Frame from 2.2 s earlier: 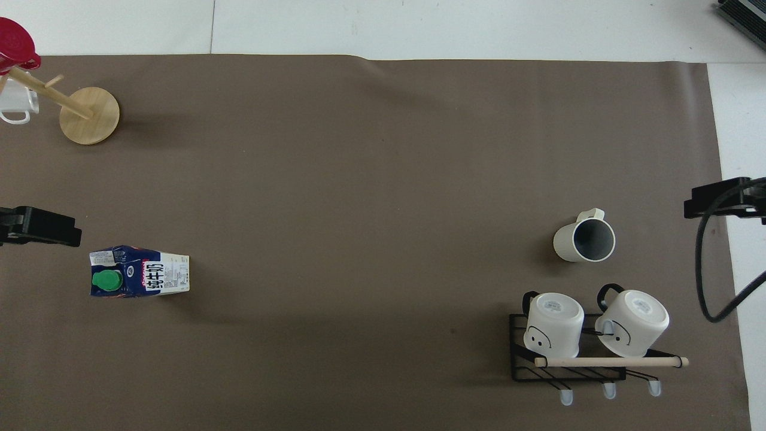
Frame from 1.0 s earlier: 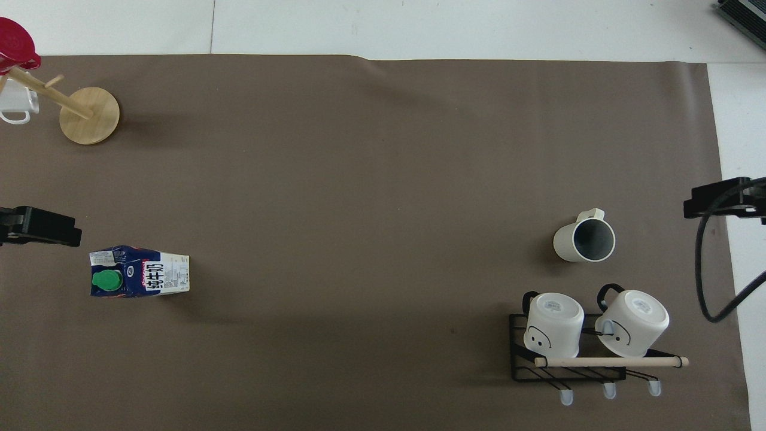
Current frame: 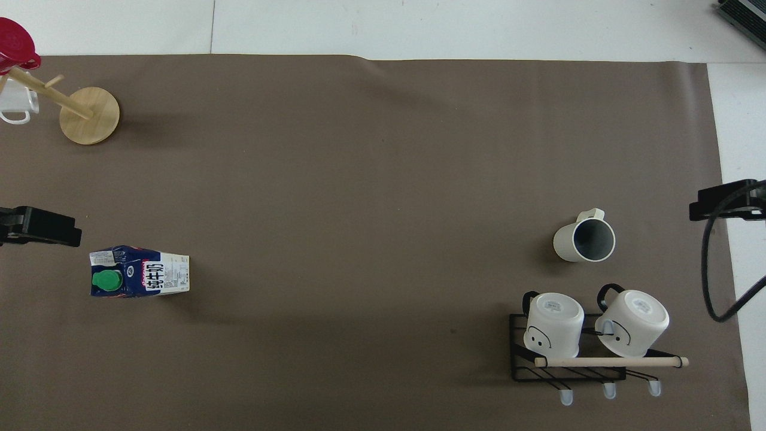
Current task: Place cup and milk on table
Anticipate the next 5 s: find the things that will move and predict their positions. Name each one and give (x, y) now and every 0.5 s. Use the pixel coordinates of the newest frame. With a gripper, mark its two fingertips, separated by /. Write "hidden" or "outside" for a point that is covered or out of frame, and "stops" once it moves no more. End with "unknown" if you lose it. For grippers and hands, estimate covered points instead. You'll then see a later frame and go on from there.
white cup with dark interior: (584, 238) (584, 238) (584, 238) (584, 238) (584, 238) (584, 238) (584, 238) (581, 232) (569, 205) (536, 193) (488, 199)
robot's right gripper: outside/(697, 211) (750, 213)/(680, 208) (716, 197)/(653, 192) (639, 204)/(585, 204) (602, 216)/(555, 217) (590, 227)/(545, 228) (585, 230)/(542, 230) (568, 228)/(556, 228) (561, 202)/(559, 202) (519, 181)/(517, 180) (474, 189)/(473, 188)

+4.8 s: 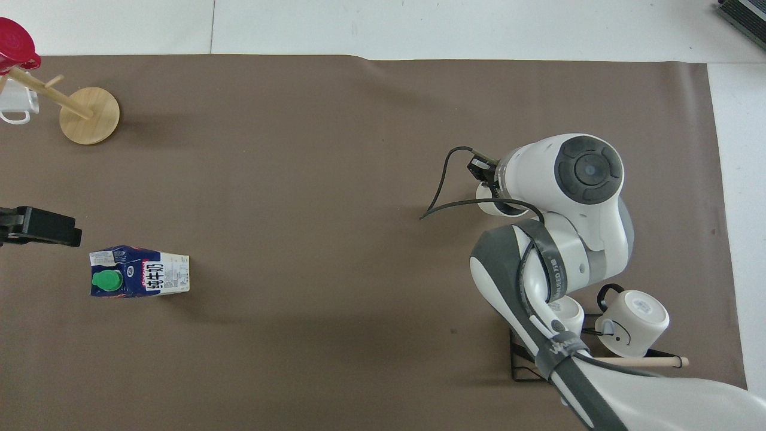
white cup with dark interior: (504, 193) (454, 213) hidden hidden hidden hidden (412, 236) stops
blue milk carton with green cap: (140, 272) (140, 272) (140, 272) (140, 272) (140, 272) (140, 272) (140, 270) (138, 264) (151, 255) (207, 250) (270, 257)
robot's left gripper: (71, 237)/outside (91, 258)/(24, 258) (104, 263)/(44, 262) (121, 263)/(64, 260) (137, 267)/(83, 264) (149, 267)/(97, 263) (145, 267)/(100, 264) (139, 265)/(108, 264) (134, 249)/(106, 249) (212, 245)/(183, 247) (279, 250)/(249, 253)
robot's right gripper: (490, 183)/(488, 182) (442, 202)/(441, 201) (408, 222)/(407, 221) (399, 229)/(398, 228) (412, 234)/(390, 218) (427, 213)/(385, 195) (493, 195)/(443, 183) (572, 178)/(519, 171) (661, 190)/(603, 184) (713, 202)/(654, 193) outside/(705, 186)

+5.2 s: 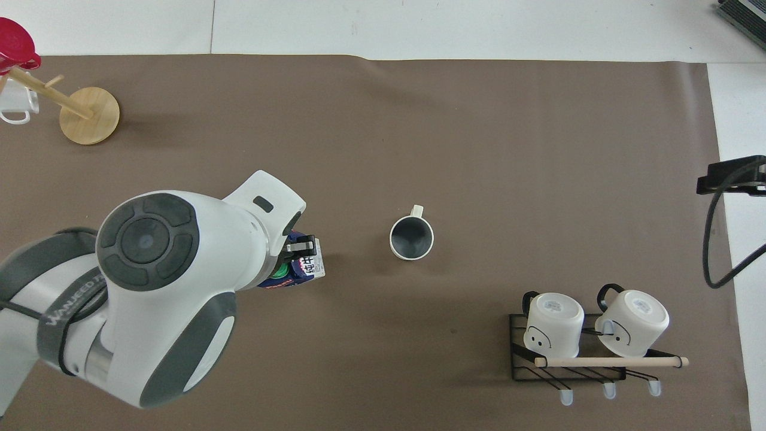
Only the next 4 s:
blue milk carton with green cap: (291, 260) (316, 242) stops
robot's left gripper: (295, 250)/(267, 254) (320, 230)/(294, 234) (329, 232)/(303, 236) (334, 231)/(297, 237) (323, 229)/(267, 236) (204, 209)/(140, 211) (114, 203)/(46, 203) (99, 203)/(30, 202) (91, 211)/(22, 211)
robot's right gripper: outside/(703, 185) outside/(699, 196) outside/(701, 195) (764, 201)/(693, 196) (765, 208)/(694, 202) stops

